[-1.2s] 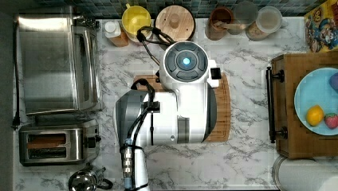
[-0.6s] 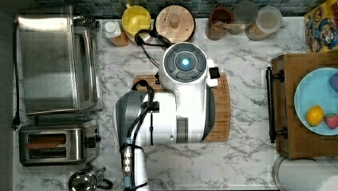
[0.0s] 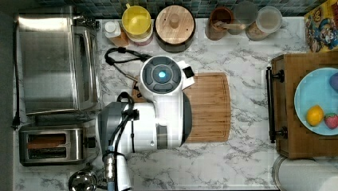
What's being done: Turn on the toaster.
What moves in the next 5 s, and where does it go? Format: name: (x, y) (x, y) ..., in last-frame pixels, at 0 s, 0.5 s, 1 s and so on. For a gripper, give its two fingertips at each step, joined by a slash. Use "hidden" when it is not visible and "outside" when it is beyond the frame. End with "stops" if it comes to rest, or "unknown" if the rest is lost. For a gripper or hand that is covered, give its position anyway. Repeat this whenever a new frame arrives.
slice of toast: (46, 142) (46, 142) (46, 142) (46, 142) (46, 142) (46, 142) (46, 142) (48, 141) (50, 140) (52, 139) (53, 139)
gripper: (158, 95)/(153, 93) (132, 116)/(127, 115) (107, 133)/(101, 133) (98, 141)/(93, 142) (90, 149)/(85, 150) (87, 145)/(82, 146) (94, 141)/(89, 141) (99, 138)/(95, 138) stops

